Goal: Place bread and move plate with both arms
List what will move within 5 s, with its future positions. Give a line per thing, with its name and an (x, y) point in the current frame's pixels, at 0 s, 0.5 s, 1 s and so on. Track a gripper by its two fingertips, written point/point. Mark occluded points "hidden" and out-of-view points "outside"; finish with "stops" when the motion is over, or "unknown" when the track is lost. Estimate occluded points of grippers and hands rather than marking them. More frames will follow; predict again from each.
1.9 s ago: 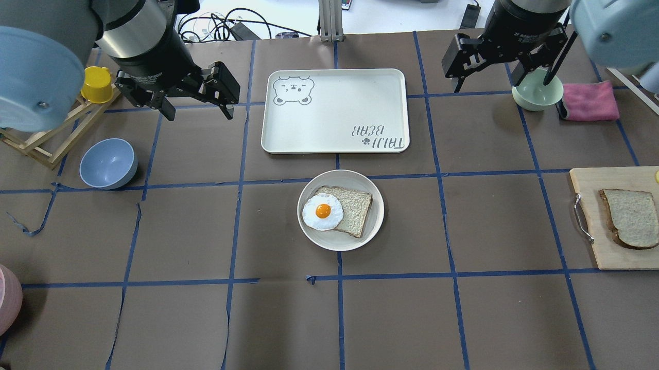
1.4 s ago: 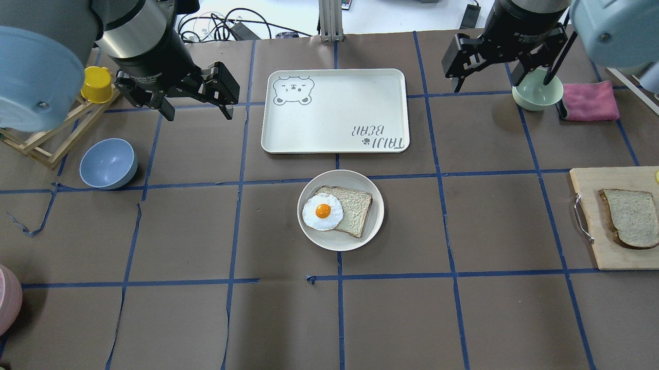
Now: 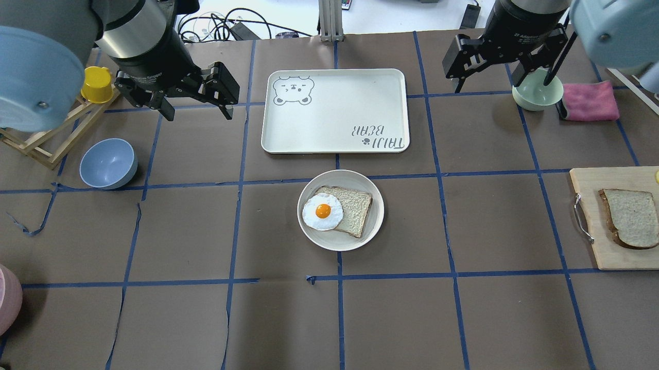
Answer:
dark-crusted bread slice: (631, 218) (631, 218) (631, 218) (631, 218) (632, 218) (635, 218) (638, 220) (641, 221) (648, 219) (654, 214) (611, 195)
robot's right gripper: (457, 88)/(512, 83) (464, 96)/(518, 91) (527, 128)/(580, 122) (575, 173)/(622, 168) (593, 198)/(636, 194) (596, 214)/(635, 211) (605, 218)/(631, 216) (618, 219)/(623, 219) (625, 216)/(627, 215) (637, 208)/(640, 208) (617, 188)/(620, 188)

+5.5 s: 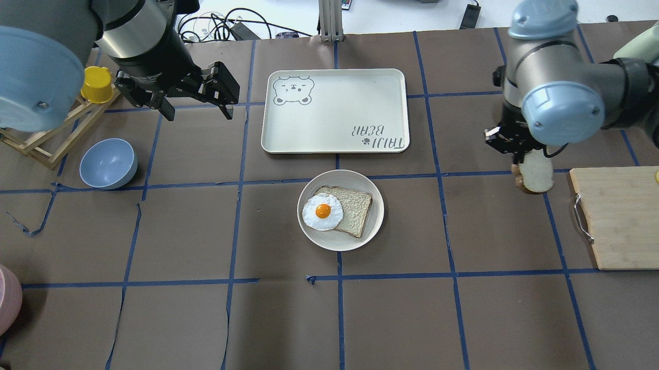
dark-crusted bread slice: (534, 171) (415, 193) (373, 203) (337, 213) stops
robot's left gripper: (175, 116)/(229, 114) (175, 116)/(228, 114) (174, 116)/(228, 114) (174, 116)/(227, 114) (174, 116)/(227, 113) (174, 115)/(227, 113) (173, 115)/(226, 113) (172, 115)/(226, 113) (176, 117)/(228, 114) (197, 148)/(244, 141) (242, 193)/(279, 180)
robot's right gripper: (520, 161)/(522, 161) (396, 181)/(399, 182) (333, 194)/(335, 194) (321, 203)/(324, 203) (321, 201)/(324, 202) (319, 195)/(328, 198) (339, 154)/(368, 161) (405, 95)/(451, 97) (454, 76)/(505, 71) (474, 78)/(529, 68) (466, 80)/(521, 71)

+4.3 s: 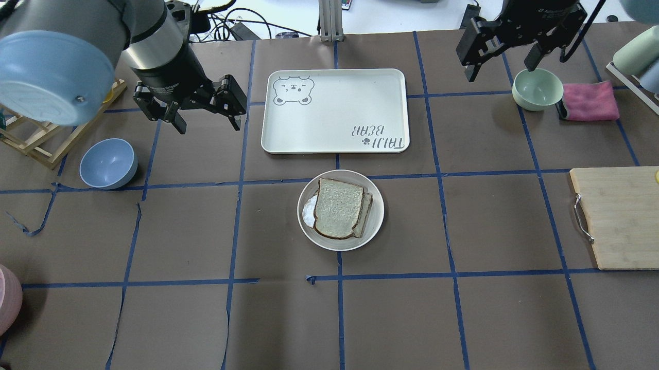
dark-crusted bread slice: (338, 209) (338, 209) (338, 209) (338, 209) (338, 209) (338, 209) (336, 210) (334, 212) (332, 205) (331, 190) (327, 149)
round white plate: (341, 210) (341, 210) (341, 210) (341, 210) (341, 210) (341, 210) (340, 211) (338, 212) (335, 205) (332, 190) (329, 149)
light-crusted bread slice: (343, 211) (343, 211) (343, 211) (343, 211) (343, 211) (343, 211) (342, 212) (341, 214) (338, 207) (335, 192) (332, 150)
fried egg: (322, 212) (322, 212) (322, 212) (322, 212) (322, 212) (322, 212) (321, 212) (319, 213) (317, 206) (314, 192) (310, 152)
robot's left gripper: (186, 130)/(236, 126) (225, 179)/(266, 167) (262, 208)/(298, 194) (271, 219)/(305, 207) (278, 225)/(308, 216) (282, 227)/(306, 220) (290, 229)/(301, 225) (295, 225)/(296, 225) (295, 218)/(297, 218) (292, 205)/(294, 204) (288, 167)/(289, 166)

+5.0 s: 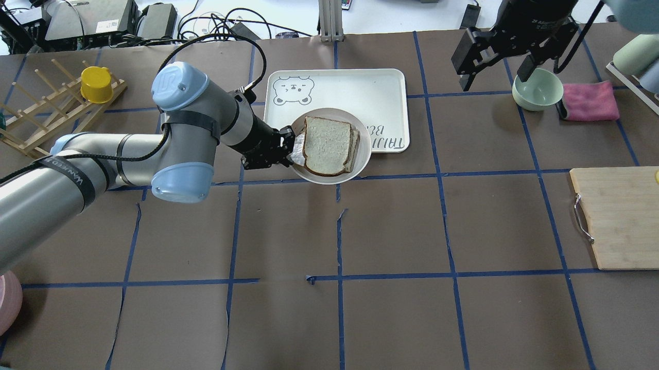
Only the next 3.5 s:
dark-crusted bread slice: (326, 146) (329, 131) (331, 115) (334, 102) stops
round white plate: (328, 146) (330, 131) (332, 115) (334, 102) stops
light-crusted bread slice: (332, 147) (333, 132) (334, 117) (336, 104) stops
fried egg: (310, 149) (313, 134) (316, 119) (318, 106) stops
robot's left gripper: (288, 164)/(290, 163) (295, 127)/(296, 126) (298, 120)/(299, 119) (300, 115)/(300, 115) (282, 113)/(302, 101) (226, 108)/(271, 93) (184, 120)/(236, 115) (175, 128)/(228, 125)
robot's right gripper: (465, 86)/(518, 78) (465, 89)/(518, 81) (465, 90)/(518, 82) (464, 90)/(517, 82) (464, 91)/(517, 83) (464, 91)/(517, 83) (464, 89)/(517, 82) (450, 87)/(506, 85)

